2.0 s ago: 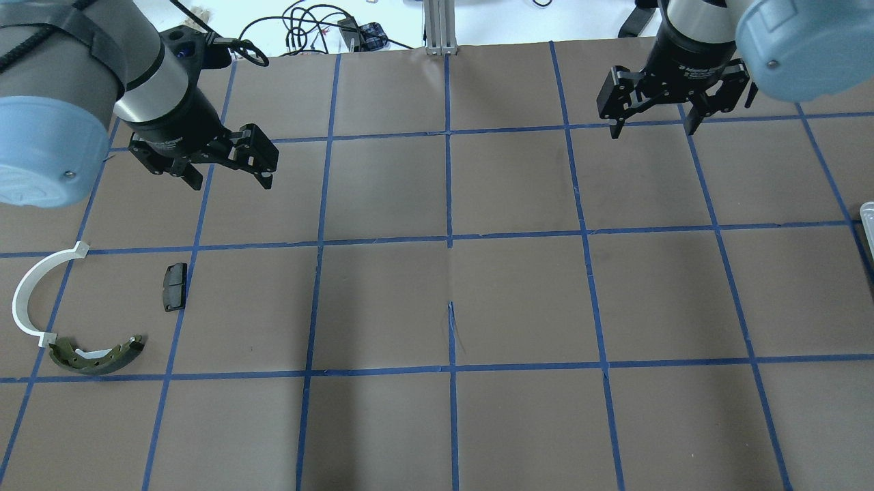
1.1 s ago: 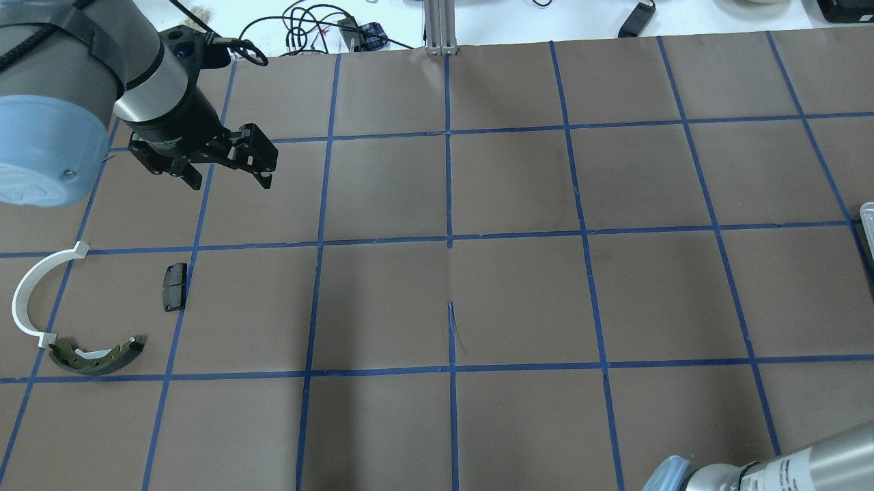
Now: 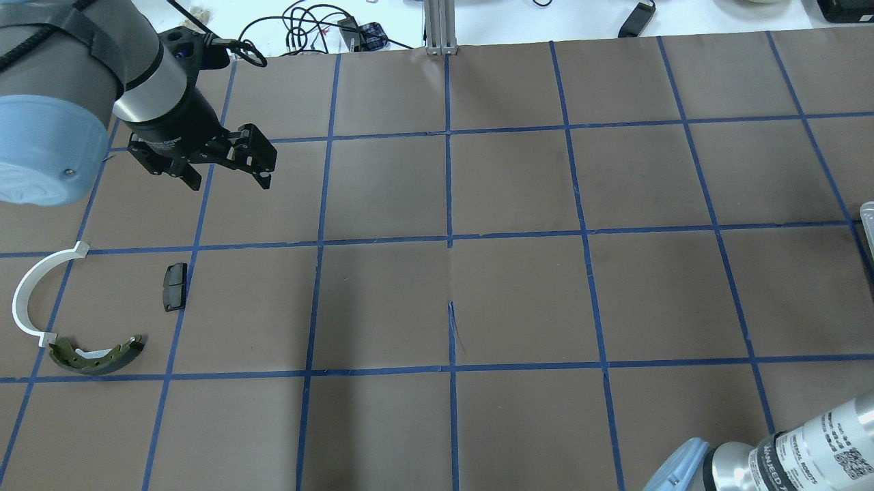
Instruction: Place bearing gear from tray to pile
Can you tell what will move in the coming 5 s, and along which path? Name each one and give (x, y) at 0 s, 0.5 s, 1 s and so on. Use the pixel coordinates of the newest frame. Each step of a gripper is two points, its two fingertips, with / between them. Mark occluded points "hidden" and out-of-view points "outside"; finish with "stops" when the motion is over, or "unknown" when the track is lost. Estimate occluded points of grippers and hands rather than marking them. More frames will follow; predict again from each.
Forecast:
small black bearing gear: hidden hidden hidden hidden hidden (717, 188) (527, 215) (433, 250) (423, 258) stops
robot's left gripper: (201, 183)/(265, 182) (197, 181)/(262, 180) (195, 180)/(260, 181) (195, 180)/(260, 181) (196, 180)/(260, 181) (196, 181)/(260, 181) (196, 180)/(260, 180) (197, 178)/(261, 179) (196, 176)/(261, 176) (241, 182)/(300, 182) (324, 197)/(377, 201)
robot's right gripper: outside outside outside outside outside (708, 183)/(722, 184) (520, 215)/(532, 215) (429, 251)/(440, 250) (448, 201)/(490, 196) (637, 135)/(690, 124) (802, 169)/(857, 160)

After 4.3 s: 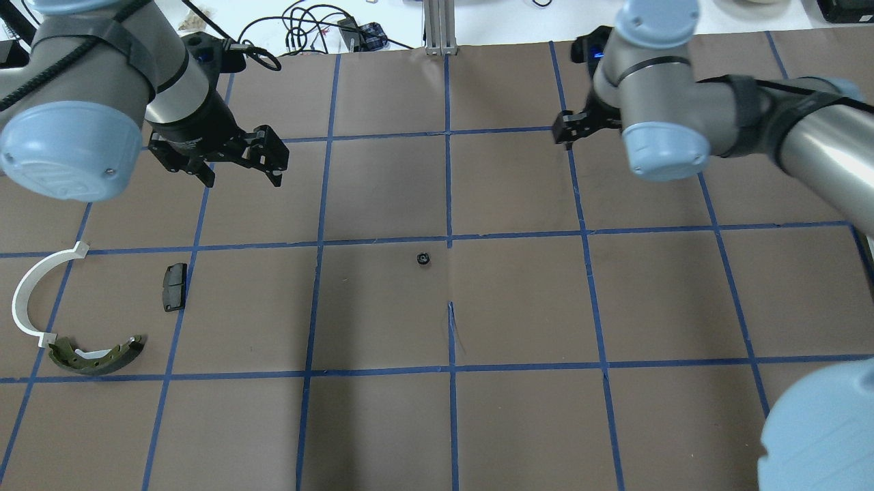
small black bearing gear: (423, 258) (423, 258) (423, 258) (423, 258) (423, 258) (423, 258) (420, 255) (372, 223) (240, 210) (154, 239) (133, 267)
small black bearing gear: hidden hidden hidden hidden hidden hidden hidden hidden (817, 160) (641, 150) (521, 200)
robot's left gripper: (217, 180)/(278, 180) (297, 190)/(353, 192) (361, 211)/(411, 216) (390, 232)/(437, 238) (396, 245)/(439, 252) (402, 251)/(433, 256) (410, 252)/(421, 254) (365, 222)/(377, 224) (230, 203)/(242, 205) (138, 235)/(150, 236) (120, 266)/(132, 267)
robot's right gripper: (569, 145)/(620, 135) (757, 148)/(812, 139) (864, 206)/outside outside outside outside outside outside (835, 167)/(849, 164) (630, 143)/(643, 142) (468, 203)/(481, 204)

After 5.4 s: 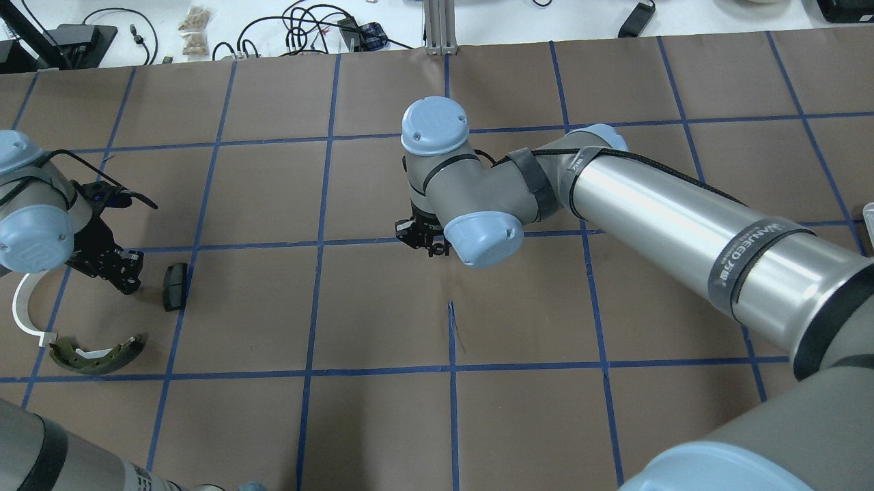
small black bearing gear: (438, 254) (435, 261) (433, 267) (433, 267) (433, 267) (433, 267) (433, 267) (433, 267) (433, 267) (423, 258) (375, 226)
robot's left gripper: (121, 285)/(133, 286) (114, 286)/(134, 288) (119, 217)/(165, 223) (233, 174)/(282, 177) (339, 196)/(387, 202) (385, 231)/(432, 238) (399, 253)/(445, 260) (406, 262)/(444, 268) (411, 262)/(444, 267) (420, 260)/(433, 262) (371, 224)/(384, 225)
robot's right gripper: (433, 252)/(446, 251) (432, 249)/(463, 246) (515, 151)/(569, 145) (583, 94)/(649, 85) (576, 103)/(642, 96) (575, 110)/(642, 105) (576, 119)/(642, 116) (576, 126)/(642, 123) stops

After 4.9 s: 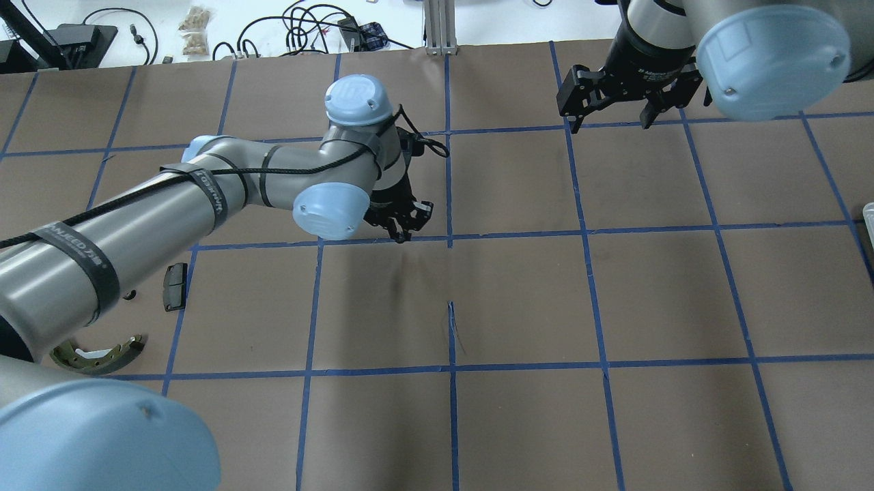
small black bearing gear: (402, 237) (271, 214) (144, 227) (111, 254) (108, 276) (110, 288) (114, 292) stops
robot's left gripper: (393, 236)/(406, 237) (261, 199)/(273, 201) (128, 225)/(139, 226) (101, 250)/(112, 251) (100, 274)/(111, 274) (101, 285)/(112, 285) (106, 290)/(116, 290) (104, 290)/(118, 290) (83, 280)/(122, 280) (91, 224)/(139, 226) (159, 163)/(214, 169)

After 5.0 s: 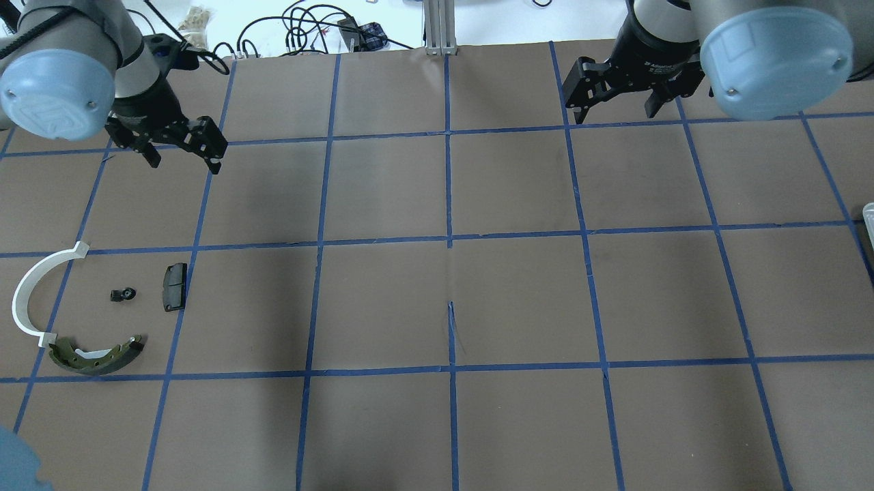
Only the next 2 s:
robot's left gripper: (160, 163)/(215, 169) (230, 153)/(290, 162) (216, 168)/(277, 174) (199, 181)/(263, 187) (199, 193)/(263, 198)

